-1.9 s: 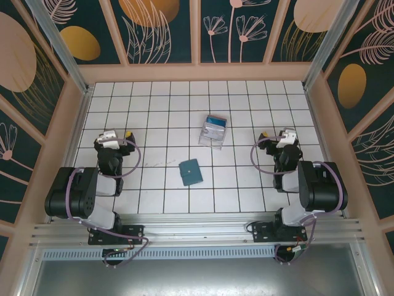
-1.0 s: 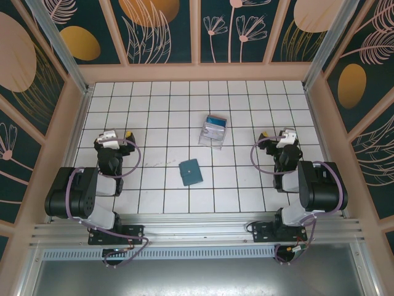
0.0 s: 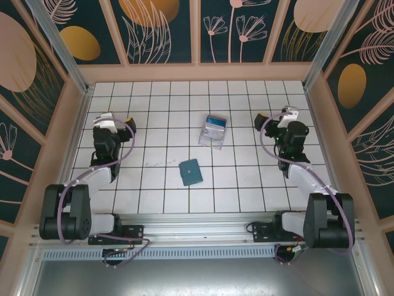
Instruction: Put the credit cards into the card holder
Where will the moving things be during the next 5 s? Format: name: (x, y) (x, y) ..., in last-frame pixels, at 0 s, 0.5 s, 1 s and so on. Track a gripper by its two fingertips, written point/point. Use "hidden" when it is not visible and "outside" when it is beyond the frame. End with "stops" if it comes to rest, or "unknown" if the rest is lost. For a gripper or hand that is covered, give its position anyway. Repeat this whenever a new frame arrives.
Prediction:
teal card holder wallet: (191, 172) (191, 172) (191, 172) (190, 173) (190, 174) (191, 155) (195, 139) (192, 126) (192, 125) (195, 133) (196, 140)
robot's left gripper: (106, 122)/(128, 119) (135, 129)/(151, 124) (140, 136)/(156, 130) (141, 137)/(157, 131) (141, 137)/(157, 132) (150, 141)/(163, 136) (167, 152)/(175, 150) (183, 135)/(186, 134) (186, 125)/(186, 125) (188, 130)/(189, 130) (188, 144)/(189, 144)
robot's right gripper: (260, 114)/(279, 117) (191, 153)/(205, 149) (185, 171)/(196, 166) (185, 175)/(195, 170) (189, 174)/(189, 173) (189, 154)/(189, 154) (195, 138)/(195, 138) (193, 122)/(193, 122) (192, 117)/(193, 117) (195, 116)/(196, 116) (205, 109)/(214, 110)

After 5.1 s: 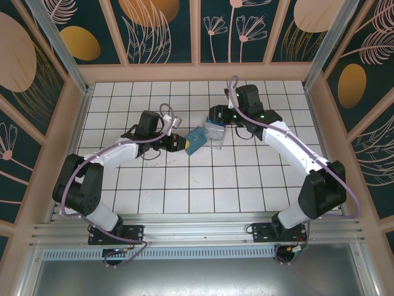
teal card holder wallet: (196, 141) (200, 149) (200, 149) (200, 150) (199, 155) (198, 161) (198, 164) (207, 153) (203, 140) (209, 144) (212, 145)
robot's left gripper: (187, 144)/(188, 144) (195, 150)/(196, 150) (194, 150)/(195, 150) (195, 150)/(196, 150) (190, 146)/(195, 149) (185, 135)/(193, 138) (183, 133)/(192, 135) (182, 150)/(190, 152) (189, 140)/(198, 147) (195, 133)/(202, 139) (201, 137)/(201, 137)
robot's right gripper: (210, 114)/(221, 114) (204, 136)/(213, 133) (199, 150)/(207, 146) (203, 146)/(210, 143) (204, 145)/(206, 145) (199, 159)/(200, 160) (199, 155)/(201, 156) (207, 143)/(208, 144) (204, 131)/(205, 132) (202, 131)/(202, 132) (203, 124)/(209, 127)

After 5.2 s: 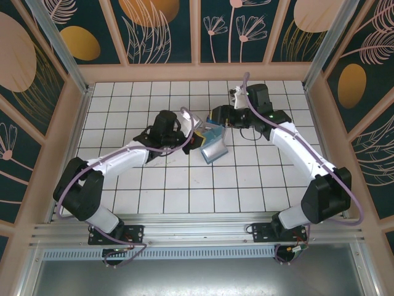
teal card holder wallet: (213, 146) (206, 147) (202, 149) (202, 152) (203, 152) (204, 151) (206, 148) (205, 134) (203, 128) stops
robot's left gripper: (204, 138)/(205, 139) (199, 141)/(199, 142) (196, 141)/(196, 142) (196, 143)/(196, 143) (188, 130)/(195, 136) (176, 134)/(185, 133) (174, 147)/(180, 143) (183, 142)/(185, 138) (187, 140)/(187, 136) (188, 133)/(188, 132) (189, 131)/(189, 130)
robot's right gripper: (210, 117)/(219, 119) (211, 136)/(219, 134) (211, 140)/(220, 135) (205, 142)/(209, 137) (208, 142)/(208, 142) (213, 157)/(214, 157) (214, 143)/(215, 144) (215, 131)/(215, 131) (214, 127)/(214, 127) stops

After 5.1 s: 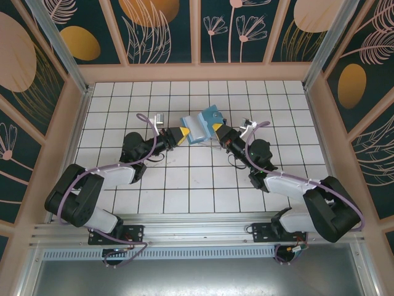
teal card holder wallet: (202, 126) (199, 120) (194, 125) (188, 160) (195, 163) (197, 166) (195, 166) (194, 167) (193, 167) stops
robot's left gripper: (189, 132)/(189, 130) (189, 131)/(189, 131) (179, 125)/(180, 125) (178, 153)/(179, 153) (185, 157)/(186, 157) (188, 159)/(191, 159) (185, 162)/(188, 162) (181, 165)/(184, 164) (181, 164)/(183, 164) (179, 160)/(182, 160) (177, 166)/(179, 166)
robot's right gripper: (215, 125)/(215, 126) (213, 127)/(213, 127) (221, 142)/(226, 148) (190, 152)/(198, 155) (190, 158)/(195, 160) (191, 161)/(196, 164) (190, 162)/(196, 165) (188, 162)/(194, 165) (185, 163)/(191, 165) (190, 163)/(193, 165) (190, 161)/(194, 164)

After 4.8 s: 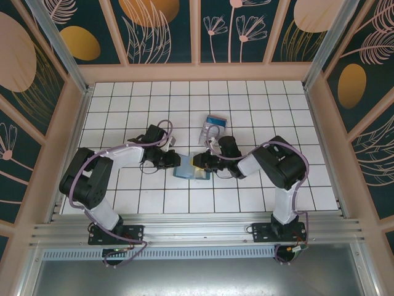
teal card holder wallet: (191, 166) (190, 165) (185, 161) (188, 163) (193, 162) stops
robot's left gripper: (177, 165)/(180, 164) (176, 163)/(177, 162) (171, 152)/(172, 151) (178, 156)/(178, 155) (181, 158)/(181, 158) stops
robot's right gripper: (190, 163)/(193, 165) (191, 160)/(195, 163) (194, 148)/(200, 151) (223, 120)/(233, 122) (218, 124)/(233, 123) (215, 123)/(229, 120) (216, 122)/(228, 120) (216, 122)/(227, 120) (216, 118)/(227, 116) (211, 120)/(224, 116) (207, 120)/(220, 114)

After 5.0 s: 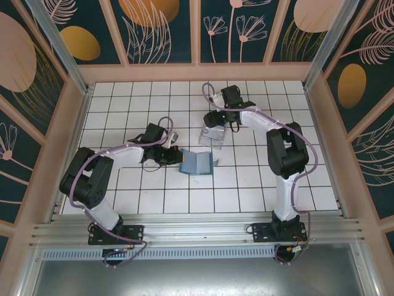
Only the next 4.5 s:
robot's right gripper: (207, 121)/(220, 115) (210, 121)/(222, 116) (211, 119)/(221, 115) (209, 118)/(221, 113) (210, 120)/(221, 115) (211, 119)/(222, 115) (213, 116)/(221, 113) (214, 115)/(217, 113) (214, 112)/(215, 112) (216, 106)/(216, 106)

